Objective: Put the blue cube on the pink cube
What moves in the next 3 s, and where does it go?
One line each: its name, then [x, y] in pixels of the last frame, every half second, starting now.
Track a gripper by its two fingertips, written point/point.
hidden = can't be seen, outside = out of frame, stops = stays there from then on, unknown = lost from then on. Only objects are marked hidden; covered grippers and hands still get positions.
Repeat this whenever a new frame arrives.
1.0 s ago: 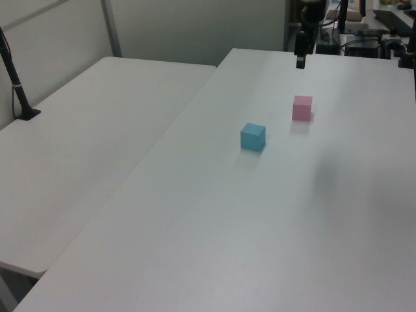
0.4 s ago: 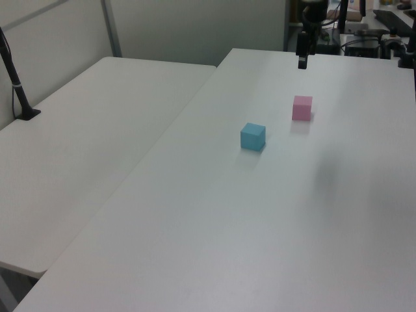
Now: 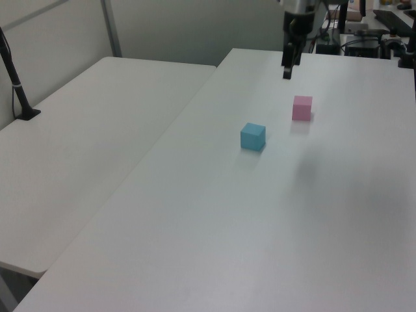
blue cube: [253, 136] [253, 136] [253, 136] [254, 131] [266, 114] [291, 98] [302, 91]
gripper: [297, 65]/[289, 78] [272, 99]/[264, 113] [259, 122]/[251, 136] [256, 138]/[251, 147] [273, 101]/[269, 110] [303, 93]/[301, 102] [307, 85]/[304, 98]

